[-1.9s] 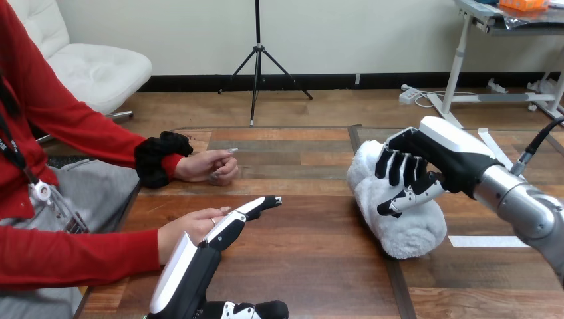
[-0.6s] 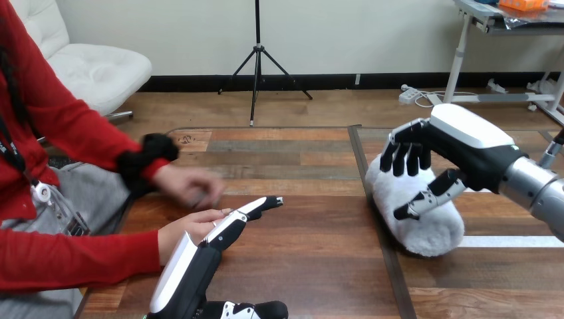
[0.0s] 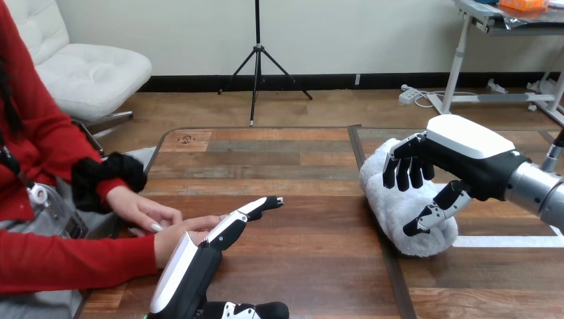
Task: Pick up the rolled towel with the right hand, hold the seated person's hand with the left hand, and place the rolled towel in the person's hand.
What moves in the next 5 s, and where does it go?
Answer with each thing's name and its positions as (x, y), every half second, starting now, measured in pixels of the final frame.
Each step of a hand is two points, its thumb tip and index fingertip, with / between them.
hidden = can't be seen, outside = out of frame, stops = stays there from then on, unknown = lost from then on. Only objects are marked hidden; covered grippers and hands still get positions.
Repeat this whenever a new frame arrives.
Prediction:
left robot hand: (288, 311)/(283, 201) (288, 311)/(284, 201) (289, 310)/(284, 201) (292, 307)/(286, 197) (294, 305)/(289, 197) (297, 308)/(293, 201) (300, 308)/(295, 200) (302, 307)/(298, 200) (298, 307)/(294, 200) (295, 311)/(291, 204) (294, 315)/(290, 209)
right robot hand: (405, 230)/(388, 186) (409, 200)/(397, 152) (420, 160)/(428, 105) (417, 132)/(444, 71) (405, 122)/(449, 76) (406, 122)/(458, 103) (394, 142)/(448, 145) (382, 161)/(438, 186) (368, 171)/(422, 180) (356, 175)/(409, 178) (346, 183)/(398, 176)
human hand (with ring) on the left: (226, 218)/(231, 229) (229, 215)/(231, 229) (211, 205)/(217, 219) (197, 200)/(194, 219) (180, 204)/(189, 215) (170, 203)/(196, 205) (170, 201)/(187, 212) (170, 199)/(177, 219) (202, 204)/(206, 221) (222, 213)/(223, 228) (224, 217)/(224, 232)
human hand (with black scrunchie) on the right: (162, 229)/(177, 223) (130, 233)/(154, 228) (146, 209)/(162, 207) (148, 197)/(159, 198) (150, 193)/(160, 196) (146, 204)/(158, 203) (158, 191)/(161, 199) (169, 179)/(164, 196) (209, 155)/(194, 176) (231, 148)/(217, 170) (241, 151)/(226, 172)

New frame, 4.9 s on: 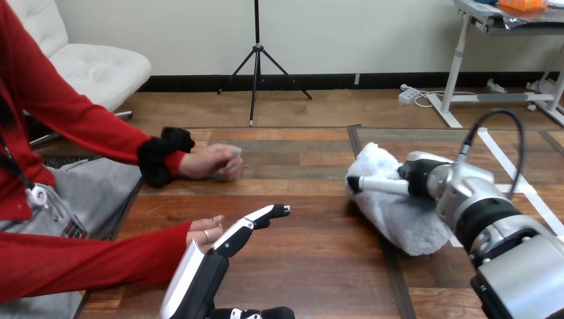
rolled white towel: (399, 201) (394, 201) (385, 205) (380, 209) (380, 211) (383, 202) (381, 190) (374, 181) (368, 171) (359, 167) (351, 183)
left robot hand: (293, 315)/(290, 209) (295, 315)/(290, 209) (296, 316)/(291, 207) (295, 316)/(291, 206) (291, 315)/(288, 205) (286, 313)/(282, 203) (282, 309)/(274, 198) (278, 305)/(264, 190) (275, 301)/(254, 182) (266, 290)/(236, 168) (258, 286)/(224, 166)
right robot hand: (347, 182)/(399, 176) (339, 186)/(392, 174) (337, 202)/(383, 175) (338, 213)/(374, 175) (340, 215)/(371, 173) (343, 203)/(373, 162) (341, 189)/(373, 149) (336, 180)/(371, 138) (330, 170)/(369, 127) (323, 165)/(364, 121) (315, 181)/(358, 135)

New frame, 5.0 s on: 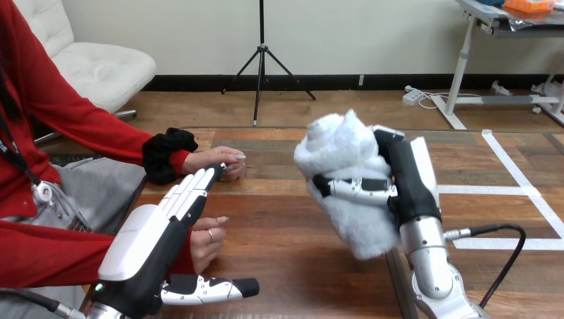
rolled white towel: (351, 183) (352, 192) (351, 187) (352, 187) (354, 190) (355, 186) (355, 178) (357, 172) (362, 171) (367, 172) (370, 170)
left robot hand: (258, 286)/(224, 166) (245, 278)/(214, 166) (236, 281)/(214, 168) (225, 293)/(209, 183) (215, 308)/(205, 200) (212, 313)/(205, 207) (210, 310)/(202, 205) (206, 305)/(193, 201) (199, 298)/(176, 194) (195, 291)/(167, 190) (190, 284)/(161, 186)
right robot hand: (315, 181)/(358, 135) (316, 188)/(360, 145) (314, 183)/(358, 138) (317, 183)/(361, 137) (319, 186)/(364, 139) (321, 183)/(367, 135) (320, 175)/(370, 125) (321, 171)/(374, 118) (326, 171)/(381, 117) (331, 170)/(387, 117) (335, 167)/(393, 115)
human hand (with ring) on the left: (228, 219)/(224, 234) (227, 221)/(223, 236) (228, 222)/(223, 237) (228, 223)/(223, 237) (228, 223)/(223, 237) (227, 223)/(223, 237) (226, 221)/(222, 236) (224, 220)/(220, 236) (221, 220)/(217, 236) (217, 217)/(213, 233) (212, 212)/(209, 228)

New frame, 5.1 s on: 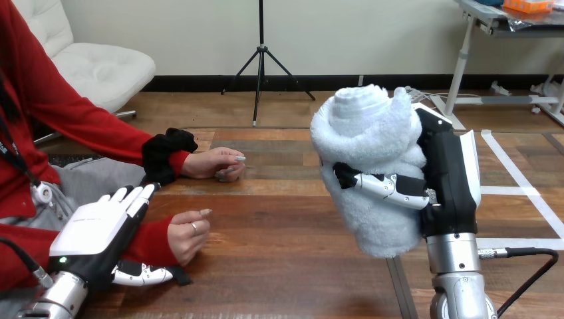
rolled white towel: (370, 170) (370, 168) (371, 166) (374, 164) (377, 162) (377, 162) (376, 162) (366, 171) (362, 176) (351, 187) (340, 192)
left robot hand: (189, 283)/(159, 185) (187, 274)/(163, 197) (186, 268)/(164, 206) (184, 266)/(161, 210) (182, 263)/(159, 214) (182, 266)/(161, 217) (182, 267)/(161, 217) (185, 271)/(163, 220) (187, 278)/(167, 223) (192, 282)/(173, 228) (195, 286)/(178, 231)
right robot hand: (336, 167)/(394, 115) (335, 165)/(394, 111) (335, 163)/(397, 108) (337, 161)/(401, 106) (339, 159)/(405, 103) (339, 159)/(405, 103) (338, 159)/(405, 103) (330, 168)/(392, 114) (326, 171)/(385, 121) (317, 181)/(372, 132) (308, 185)/(360, 139)
human hand (with ring) on the left: (211, 211)/(208, 227) (210, 207)/(206, 224) (210, 206)/(206, 221) (211, 206)/(208, 220) (213, 207)/(210, 219) (220, 210)/(216, 223) (219, 208)/(215, 222) (219, 211)/(221, 223) (222, 216)/(239, 229) (228, 224)/(254, 246) (234, 229)/(264, 262)

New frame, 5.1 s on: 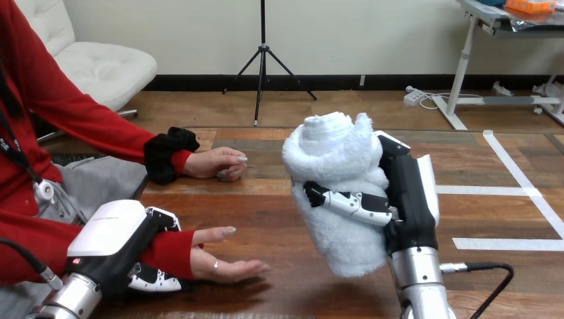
rolled white towel: (338, 193) (331, 191) (315, 193) (297, 197) (286, 200) (281, 203) (278, 210) (278, 214) (279, 214) stops
left robot hand: (196, 286)/(179, 232) (198, 288)/(184, 234) (202, 279)/(193, 226) (207, 278)/(198, 224) (211, 277)/(203, 223) (214, 275)/(208, 223) (215, 276)/(210, 224) (219, 276)/(216, 225) (222, 274)/(221, 223) (226, 272)/(226, 221) (229, 269)/(232, 219)
right robot hand: (307, 186)/(358, 140) (300, 184)/(349, 139) (281, 186)/(333, 141) (263, 192)/(314, 144) (252, 197)/(302, 145) (246, 201)/(296, 148) (244, 208)/(295, 154) (243, 213)/(295, 159) (244, 213)/(298, 159) (245, 211)/(301, 157) (246, 209)/(303, 156)
human hand (with ring) on the left: (235, 230)/(265, 264) (241, 234)/(271, 274) (248, 225)/(279, 268) (251, 220)/(288, 279) (251, 227)/(290, 281) (252, 236)/(288, 282) (249, 241)/(286, 290) (250, 248)/(288, 290) (255, 247)/(293, 287) (262, 243)/(297, 284) (268, 240)/(301, 281)

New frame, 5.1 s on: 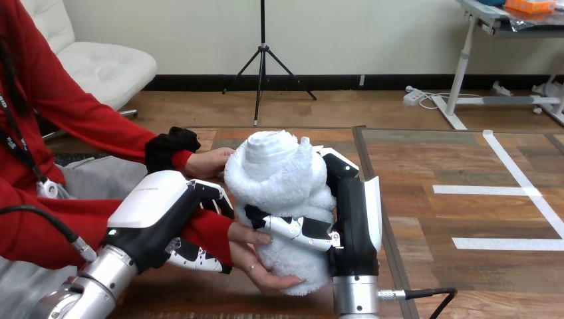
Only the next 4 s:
rolled white towel: (281, 211) (281, 211) (281, 211) (280, 211) (278, 211) (275, 209) (271, 202) (271, 195) (275, 194)
left robot hand: (230, 269)/(233, 219) (231, 269)/(233, 218) (231, 269)/(233, 217) (232, 270)/(234, 217) (232, 274)/(231, 216) (231, 277)/(228, 209) (231, 276)/(223, 182) (231, 274)/(217, 165) (234, 271)/(215, 163)
right robot hand: (247, 209)/(304, 156) (246, 209)/(303, 156) (246, 209)/(303, 156) (246, 209)/(302, 156) (245, 208)/(299, 153) (244, 205)/(297, 146) (253, 190)/(298, 125) (267, 174)/(299, 108) (275, 170)/(304, 105)
human hand (with ring) on the left: (270, 239)/(302, 280) (272, 240)/(305, 281) (275, 241)/(307, 281) (278, 241)/(309, 282) (278, 241)/(308, 282) (278, 240)/(307, 281) (275, 230)/(305, 272) (275, 217)/(304, 261) (277, 211)/(306, 256)

